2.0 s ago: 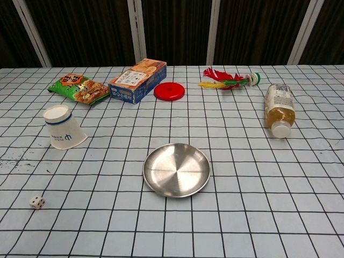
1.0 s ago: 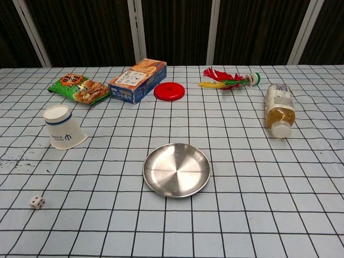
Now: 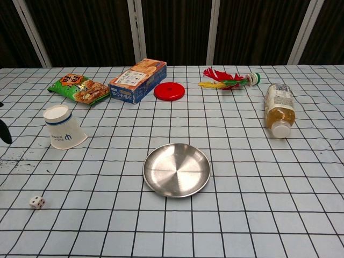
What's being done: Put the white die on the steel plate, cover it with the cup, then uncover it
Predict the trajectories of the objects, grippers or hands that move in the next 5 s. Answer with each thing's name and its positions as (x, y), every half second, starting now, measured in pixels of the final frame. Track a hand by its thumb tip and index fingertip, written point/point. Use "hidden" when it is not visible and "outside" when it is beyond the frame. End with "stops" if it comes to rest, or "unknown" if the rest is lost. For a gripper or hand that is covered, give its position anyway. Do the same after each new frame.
white die: (37, 203) (37, 203) (37, 203) (37, 203) (37, 203) (37, 203) (37, 202) (37, 203) (41, 195) (70, 155) (135, 152)
robot hand: (0, 175)/(10, 142) (19, 200)/(43, 166) (20, 208)/(41, 178) (25, 210)/(43, 184) (26, 210)/(42, 186) (32, 208)/(44, 190) (33, 209)/(43, 194) (34, 210)/(42, 197) (40, 202)/(46, 189) (68, 161)/(73, 148) (134, 157)/(139, 146)

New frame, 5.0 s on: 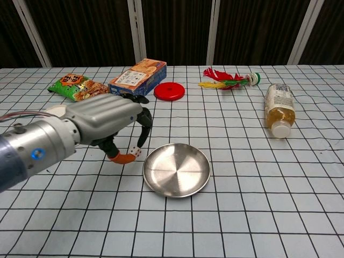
white die: (135, 152) (167, 156) (169, 165) stops
robot hand: (134, 157)/(139, 146) (166, 161)/(171, 151) (159, 165)/(187, 118) (112, 124)/(137, 83) (40, 94)/(60, 60) (46, 111)/(67, 72) (49, 123)/(69, 92) (52, 126)/(70, 102) (58, 121)/(73, 105) (56, 124)/(71, 109) (48, 124)/(64, 109)

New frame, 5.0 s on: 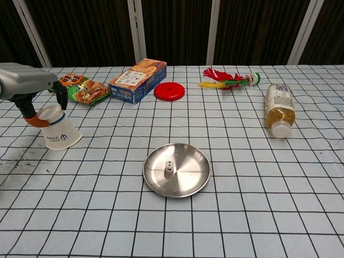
white paper cup: (58, 128) (58, 129) (58, 129) (58, 129) (58, 129) (58, 130) (59, 129) (73, 110) (126, 104) (161, 132) (172, 143)
robot hand: (48, 124)/(64, 109) (49, 130)/(69, 109) (43, 134)/(66, 106) (41, 134)/(65, 105) (43, 126)/(63, 105) (48, 126)/(67, 109) (51, 124)/(67, 108) (63, 103)/(79, 88) (116, 96)/(134, 81) (156, 125)/(173, 110) (168, 137)/(185, 122)

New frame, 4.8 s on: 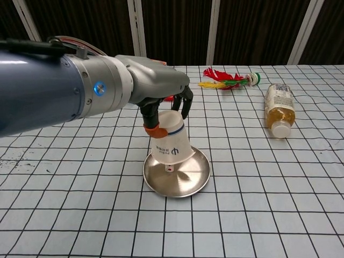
white die: (169, 167) hidden hidden hidden hidden hidden hidden (184, 169) (184, 169) hidden hidden
white paper cup: (170, 139) (174, 149) (176, 155) (183, 164) (180, 159) (185, 158) (192, 164) (187, 155) (185, 145) (202, 158) (194, 158)
round steel plate: (176, 170) (176, 170) (176, 170) (178, 174) (180, 177) (180, 177) (182, 178) stops
robot hand: (167, 133)/(184, 118) (170, 144)/(186, 129) (173, 152)/(190, 137) (183, 162)/(199, 146) (180, 157)/(197, 141) (184, 157)/(201, 141) (189, 161)/(207, 145) (185, 151)/(201, 136) (185, 145)/(202, 129) (198, 156)/(216, 138) (191, 156)/(208, 139)

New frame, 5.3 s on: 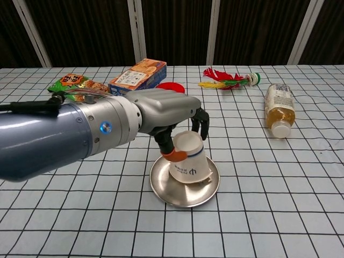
white paper cup: (190, 158) (194, 159) (200, 173) (185, 160) (187, 166) (185, 162) (151, 120) (63, 60) (56, 105) (73, 125) (72, 125)
round steel plate: (185, 178) (185, 178) (189, 183) (187, 181) (187, 183) (187, 185) stops
robot hand: (187, 156)/(203, 139) (191, 157)/(208, 140) (197, 168)/(213, 151) (185, 159)/(202, 143) (194, 169)/(208, 155) (196, 167)/(207, 156) (161, 125)/(171, 111) (70, 60)/(80, 42) (62, 102)/(70, 93) (61, 120)/(73, 101) outside

